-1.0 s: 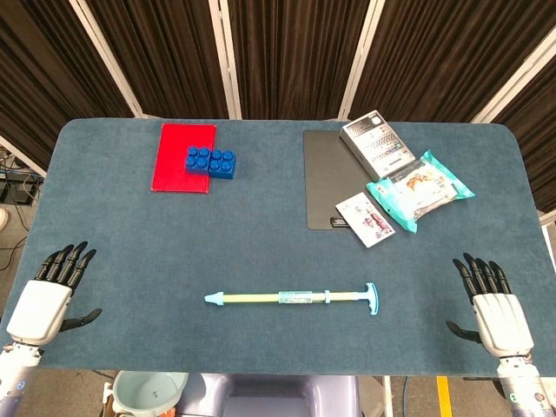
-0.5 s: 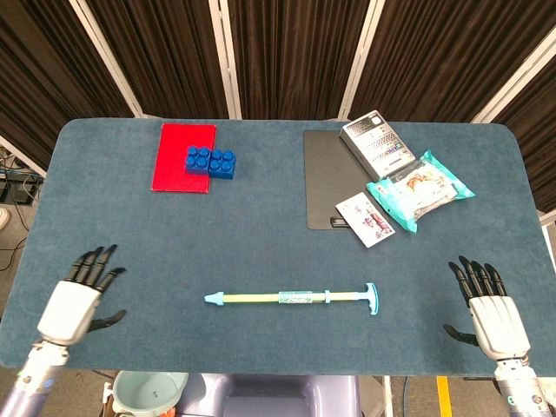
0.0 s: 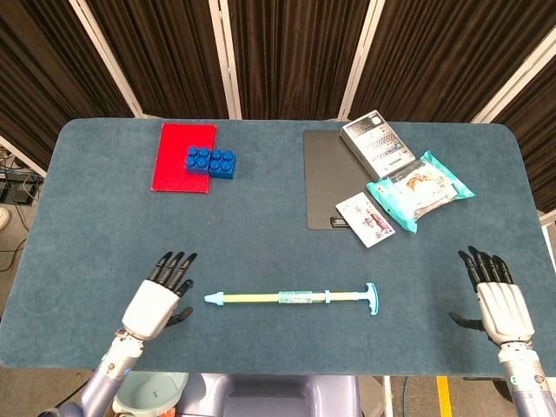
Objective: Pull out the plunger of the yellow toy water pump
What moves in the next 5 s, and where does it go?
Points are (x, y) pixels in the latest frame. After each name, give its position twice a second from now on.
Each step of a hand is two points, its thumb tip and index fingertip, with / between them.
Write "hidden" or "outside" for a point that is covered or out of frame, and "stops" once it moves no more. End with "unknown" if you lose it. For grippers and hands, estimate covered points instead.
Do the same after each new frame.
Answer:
yellow and blue toy water pump: (293, 298) (293, 298) (293, 294) (295, 280) (302, 284) (302, 294) (305, 296) (308, 301) (311, 300) (314, 297) (317, 292)
left robot hand: (192, 309)/(192, 281) (223, 309)/(228, 283) (231, 303)/(237, 280) (237, 298)/(239, 276) (244, 304)/(245, 281) (245, 312)/(246, 288) (248, 315)/(248, 291) (251, 315)/(251, 292) (252, 319)/(251, 297) (248, 325)/(245, 301) (235, 331)/(234, 308)
right robot hand: (449, 313)/(459, 251) (447, 314)/(456, 252) (449, 312)/(459, 251) (442, 314)/(450, 255) (408, 323)/(407, 274) (372, 313)/(368, 274) (361, 307)/(359, 275) (363, 300)/(363, 275) (378, 292)/(377, 266) (395, 281)/(393, 254) (415, 264)/(414, 235)

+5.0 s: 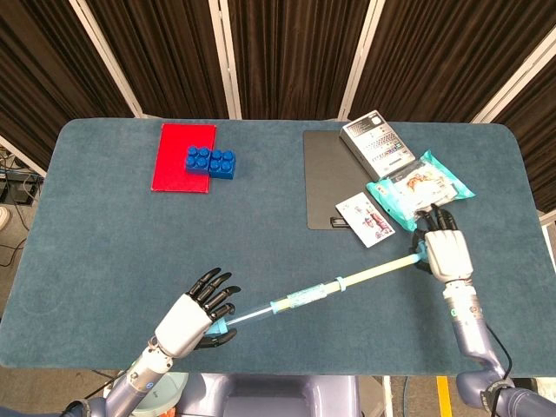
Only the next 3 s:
yellow and blue toy water pump: (317, 292) (321, 285) (320, 283) (321, 280) (328, 255) (322, 269) (323, 268)
left robot hand: (235, 331)/(234, 308) (221, 336)/(218, 313) (214, 340)/(210, 315) (216, 328)/(214, 305) (193, 284)/(199, 253) (158, 282)/(158, 235) (94, 304)/(77, 248)
right robot hand: (415, 264)/(414, 235) (441, 243)/(442, 213) (447, 230)/(448, 202) (447, 234)/(447, 205) (439, 252)/(443, 203) (427, 286)/(427, 229) (473, 321)/(488, 259)

